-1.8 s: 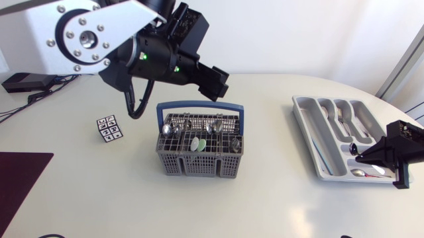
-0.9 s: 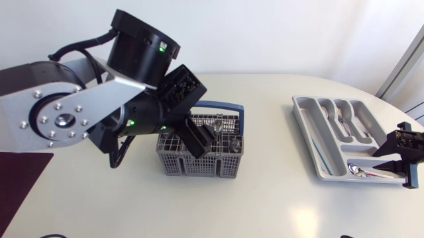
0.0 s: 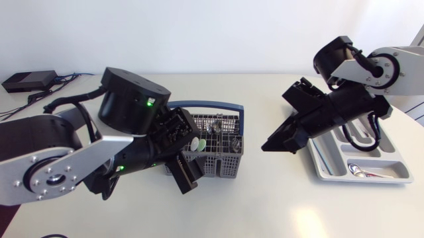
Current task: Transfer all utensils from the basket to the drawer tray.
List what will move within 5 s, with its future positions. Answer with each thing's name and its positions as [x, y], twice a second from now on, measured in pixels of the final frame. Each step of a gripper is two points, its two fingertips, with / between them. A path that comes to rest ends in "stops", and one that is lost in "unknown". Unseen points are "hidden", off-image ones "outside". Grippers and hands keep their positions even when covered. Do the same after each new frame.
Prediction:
metal spoon: [235, 151] [235, 151] [235, 151] [235, 151] [235, 147] [256, 117] [335, 133] [368, 163] [368, 170] stops
robot's left gripper: [189, 124]/[208, 158] [187, 127]/[205, 159] [187, 128]/[205, 161] [189, 130]/[207, 163] [189, 129]/[207, 163] [190, 130]/[208, 163] [192, 128]/[210, 161] [195, 128]/[214, 162] [189, 119]/[211, 149] [192, 113]/[216, 138] [185, 117]/[206, 142]
robot's right gripper: [261, 151]/[268, 143] [234, 143]/[241, 139] [230, 147]/[234, 145] [231, 150]/[231, 149] [233, 142]/[233, 142] [259, 112]/[259, 112] [336, 127]/[336, 127] [376, 154]/[376, 154] [370, 170]/[381, 165] [358, 160]/[388, 147] [283, 153]/[308, 136]

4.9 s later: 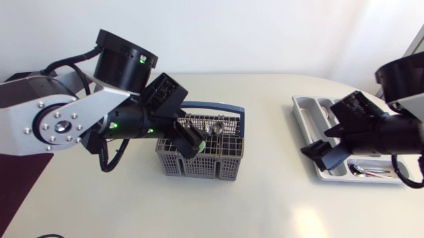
green plastic spoon: [200, 152] [200, 152] [200, 152] [200, 152] [200, 152] [198, 139] [214, 120] [301, 136] [359, 155] [372, 167] [374, 173]
robot's left gripper: [185, 113]/[209, 136] [178, 122]/[193, 151] [181, 138]/[190, 170] [179, 137]/[187, 170] [179, 140]/[186, 173] [180, 142]/[187, 175] [181, 142]/[188, 176] [183, 143]/[189, 177] [184, 143]/[190, 178] [183, 143]/[190, 177] [186, 135]/[197, 168]
robot's right gripper: [300, 153]/[325, 136] [230, 148]/[255, 137] [208, 147]/[221, 143] [198, 149]/[207, 146] [198, 149]/[198, 149] [196, 137]/[196, 137] [214, 115]/[214, 115] [304, 136]/[305, 136] [385, 150]/[385, 150] [372, 170]/[385, 168] [363, 162]/[397, 157]

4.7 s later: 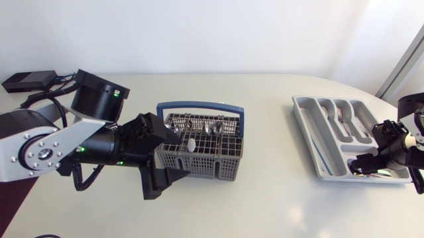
white plastic spoon: [191, 151] [191, 151] [191, 151] [191, 151] [191, 151] [189, 147] [200, 126] [236, 108] [344, 144] [371, 165] [377, 170]
robot's left gripper: [183, 142]/[191, 175] [186, 135]/[196, 167] [180, 133]/[191, 163] [174, 134]/[184, 164] [173, 134]/[182, 165] [173, 133]/[183, 163] [175, 134]/[184, 165] [181, 139]/[191, 170] [191, 132]/[204, 160] [195, 127]/[212, 152] [197, 124]/[217, 144]
robot's right gripper: [364, 170]/[390, 166] [342, 154]/[375, 146] [237, 144]/[260, 131] [191, 153]/[209, 144] [191, 148]/[195, 146] [190, 145]/[190, 145] [188, 124]/[188, 124] [239, 97]/[239, 97] [350, 141]/[350, 141] [383, 155]/[383, 155] [368, 171]/[393, 163]

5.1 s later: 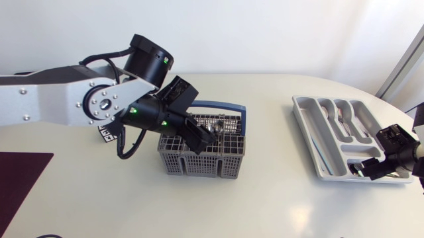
grey cutlery basket with blue handle: [202, 143] [200, 139] [200, 139] [199, 138] [196, 136] stops
metal spoon: [211, 136] [212, 133] [212, 133] [213, 133] [210, 132] [203, 128] [197, 114] [203, 104] [232, 135] [257, 159] [266, 158]
metal spoon: [219, 134] [218, 132] [218, 132] [218, 132] [215, 130] [210, 129] [209, 129] [209, 129] hidden hidden hidden
robot's left gripper: [198, 123]/[218, 141] [196, 117]/[216, 128] [194, 120]/[211, 129] [205, 122]/[213, 125] [211, 125]/[211, 125] [204, 121]/[204, 121] [199, 104]/[199, 104] [207, 96]/[208, 96] [241, 134]/[241, 134] [265, 161]/[265, 162] [266, 163]/[266, 164]
robot's right gripper: [368, 170]/[396, 160] [368, 166]/[401, 156] [363, 167]/[396, 157] [362, 167]/[394, 158] [359, 170]/[391, 161] [356, 170]/[387, 160] [357, 167]/[389, 156] [347, 150]/[380, 136] [291, 164]/[305, 138] [254, 181]/[257, 148] [250, 172]/[250, 169]

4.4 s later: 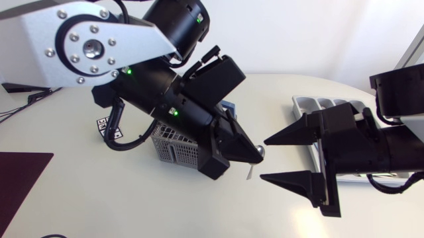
metal spoon: [256, 159] [264, 158] [273, 157] [324, 150] [376, 150] [381, 163] [378, 168] stops
robot's left gripper: [262, 162]/[262, 162] [266, 164]/[266, 165] [266, 116]/[278, 136] [214, 80]/[236, 97] [187, 101]/[205, 120] [165, 104]/[183, 124] [145, 102]/[163, 123] [146, 108]/[163, 129] [141, 108]/[160, 127] [138, 125]/[154, 140] [161, 131]/[175, 151]
robot's right gripper: [258, 180]/[263, 144] [251, 172]/[251, 166] [251, 178]/[251, 178] [326, 151]/[326, 151] [374, 156]/[374, 156] [383, 176]/[386, 172] [390, 170]/[410, 150] [337, 162]/[358, 141] [265, 145]/[286, 129] [237, 150]/[255, 137] [244, 139]/[262, 129]

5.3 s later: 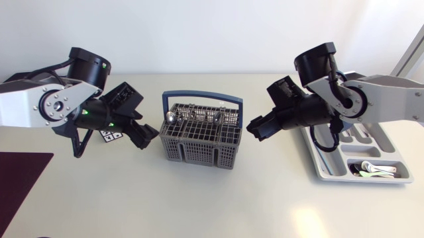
metal spoon: [217, 126] [219, 126] [222, 125] [223, 125] [222, 125] [220, 125] [221, 119] [241, 97] [305, 100] [368, 151] [381, 171]
robot's left gripper: [142, 116]/[160, 134] [146, 126]/[162, 142] [155, 128]/[170, 146] [158, 128]/[173, 147] [158, 129]/[173, 147] [157, 129]/[172, 148] [156, 128]/[172, 147] [158, 128]/[173, 147] [151, 117]/[168, 138] [156, 114]/[173, 136] [157, 112]/[174, 132]
robot's right gripper: [246, 131]/[265, 121] [241, 133]/[260, 122] [228, 129]/[244, 121] [216, 123]/[229, 119] [217, 119]/[222, 118] [217, 120]/[217, 120] [218, 112]/[218, 112] [237, 87]/[237, 87] [310, 98]/[310, 98] [376, 144]/[376, 144] [381, 165]/[386, 162]

